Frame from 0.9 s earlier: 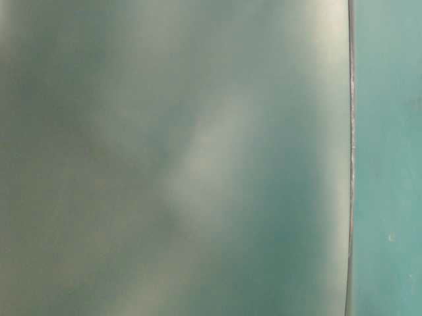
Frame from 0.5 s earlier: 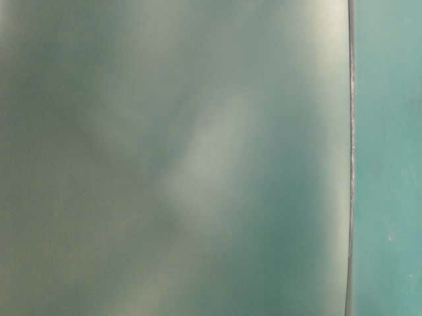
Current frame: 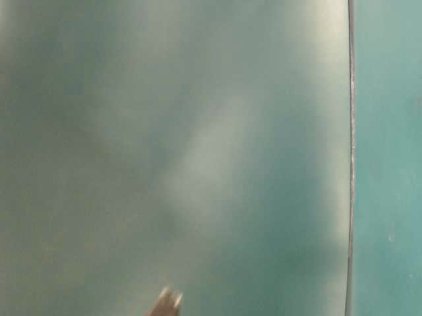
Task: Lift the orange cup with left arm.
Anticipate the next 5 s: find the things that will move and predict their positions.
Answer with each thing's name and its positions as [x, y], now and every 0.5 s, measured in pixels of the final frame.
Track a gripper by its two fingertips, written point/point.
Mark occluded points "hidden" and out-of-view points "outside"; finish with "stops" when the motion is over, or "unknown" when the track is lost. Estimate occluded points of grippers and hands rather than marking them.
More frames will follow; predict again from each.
black robot gripper: [167, 288]/[181, 295] [273, 178]/[290, 181] [354, 93]/[386, 86] outside outside outside outside outside outside outside outside

